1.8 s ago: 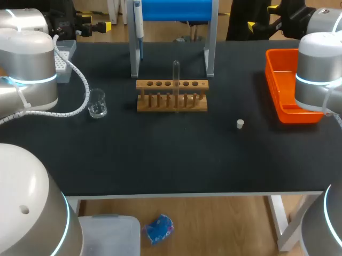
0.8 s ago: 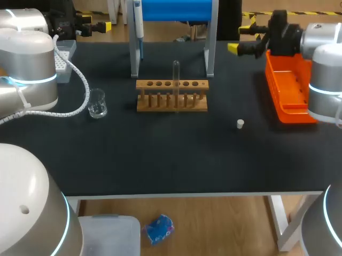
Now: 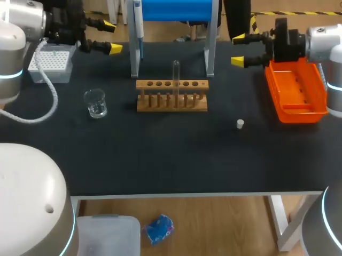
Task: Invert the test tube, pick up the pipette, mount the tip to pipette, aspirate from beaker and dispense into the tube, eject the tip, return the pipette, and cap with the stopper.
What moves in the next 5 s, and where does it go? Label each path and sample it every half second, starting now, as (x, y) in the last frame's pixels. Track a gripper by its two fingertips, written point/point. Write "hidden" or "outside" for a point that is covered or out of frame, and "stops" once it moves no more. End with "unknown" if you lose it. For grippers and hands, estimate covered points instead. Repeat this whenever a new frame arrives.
clear glass test tube: (176, 86) (176, 86) (176, 86) (176, 86) (176, 85) (176, 83) (176, 80) (177, 77) (178, 72) (181, 63) (184, 61)
robot's left gripper: (116, 30)/(122, 47) (125, 42)/(125, 59) stops
robot's right gripper: (229, 60)/(230, 43) (208, 80)/(205, 59) (184, 80)/(181, 62) (172, 80)/(168, 63) (169, 77)/(166, 66) (167, 73)/(166, 69) (168, 70)/(167, 67) (169, 63)/(168, 59) (170, 60)/(170, 56) (173, 53)/(172, 49) (178, 46)/(178, 42)

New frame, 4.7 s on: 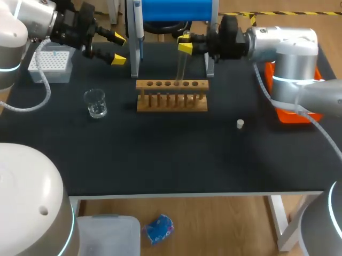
clear glass test tube: (182, 59) (186, 62) (189, 65) (192, 67) (192, 60) (193, 55) (192, 63) (192, 66) stops
robot's left gripper: (125, 43)/(125, 59) (125, 43)/(125, 59) (127, 38)/(127, 57) (134, 36)/(132, 63) (138, 41)/(136, 71) (143, 35)/(139, 65) (149, 34)/(148, 64) (147, 35)/(150, 63) (164, 50)/(166, 74) (174, 54)/(172, 78) (187, 63)/(185, 87)
robot's right gripper: (176, 46)/(175, 41) (182, 46)/(182, 43) (183, 47)/(182, 47) (182, 43)/(182, 46) (181, 41)/(181, 47) (181, 43)/(181, 50) (181, 46)/(180, 51) (181, 45)/(180, 51) (180, 49)/(179, 55) (178, 47)/(177, 52) (178, 47)/(178, 52)

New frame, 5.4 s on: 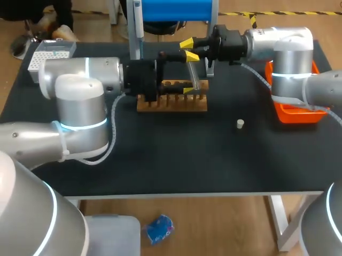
clear glass test tube: (191, 66) (191, 66) (191, 66) (191, 65) (191, 64) (191, 63) (191, 63) (191, 63) (191, 63) (190, 58) (188, 53)
robot's left gripper: (199, 61)/(196, 86) (202, 66)/(200, 83) (203, 70)/(201, 82) (203, 75)/(203, 80) stops
robot's right gripper: (178, 47)/(178, 52) (178, 47)/(178, 52) (178, 47)/(178, 52) (178, 46)/(178, 51) (179, 41)/(177, 57) (192, 36)/(187, 54) (204, 43)/(202, 50) (206, 54)/(207, 52) (211, 79)/(212, 64) (210, 87)/(210, 66) (212, 91)/(211, 70)

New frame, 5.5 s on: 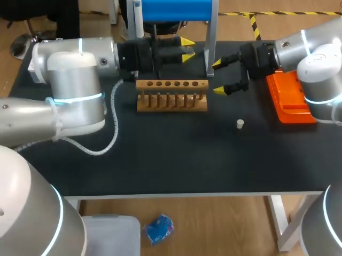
clear glass test tube: (186, 47) (181, 47) (177, 50) (178, 53) (179, 55) (179, 53) (179, 54) (178, 54) (178, 57) (178, 61) (178, 63)
robot's left gripper: (194, 45)/(195, 52) (191, 43)/(192, 50) (185, 38)/(186, 45) (186, 36)/(187, 42) (187, 35)/(188, 40) (187, 33)/(188, 37) (187, 33)/(188, 36) (185, 33)/(186, 36) (185, 35)/(186, 39) (184, 39)/(185, 43) (184, 40)/(185, 44)

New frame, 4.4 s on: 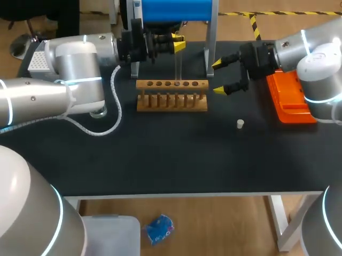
clear glass test tube: (178, 60) (178, 63) (178, 66) (178, 68) (178, 71) (178, 76) (178, 79) stops
robot's left gripper: (184, 38)/(185, 42) (183, 40)/(184, 44) (186, 43)/(187, 47) (186, 47)/(187, 51) (186, 50)/(187, 54) (186, 54)/(187, 58) (185, 58)/(186, 62) (184, 62)/(185, 66) (183, 58)/(186, 68) (172, 43)/(175, 61) (158, 36)/(163, 56)

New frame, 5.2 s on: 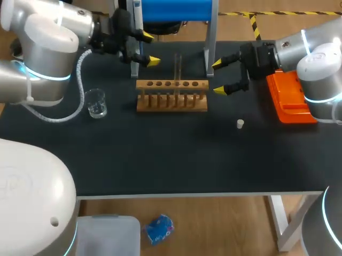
robot's left gripper: (154, 41)/(159, 60) (96, 38)/(108, 54) (64, 43)/(82, 57) (36, 51)/(58, 63) (31, 52)/(53, 59) (40, 46)/(62, 51) (40, 48)/(63, 51) (43, 50)/(66, 49) (43, 50)/(66, 48) (42, 49)/(64, 49) (43, 50)/(62, 49)

